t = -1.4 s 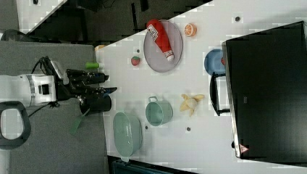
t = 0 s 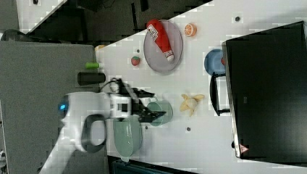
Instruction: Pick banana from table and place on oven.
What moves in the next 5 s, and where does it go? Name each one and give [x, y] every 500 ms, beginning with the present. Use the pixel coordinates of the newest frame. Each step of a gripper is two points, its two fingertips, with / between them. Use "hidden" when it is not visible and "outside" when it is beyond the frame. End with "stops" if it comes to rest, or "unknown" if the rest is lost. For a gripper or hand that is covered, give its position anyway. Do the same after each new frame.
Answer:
peeled yellow toy banana: [191, 103] [191, 103] [192, 105] [192, 105] [190, 105] [163, 100] [135, 95] [156, 98] [193, 103] [230, 107] [244, 102]
black robot gripper: [155, 95]/[166, 112] [172, 93]/[184, 110] [186, 97]/[196, 111] [194, 100]/[201, 110] [195, 100]/[199, 105] [169, 93]/[174, 99] [144, 86]/[149, 93] [165, 89]/[171, 97] [200, 94]/[208, 105] [236, 99]/[245, 112] [226, 98]/[240, 115]

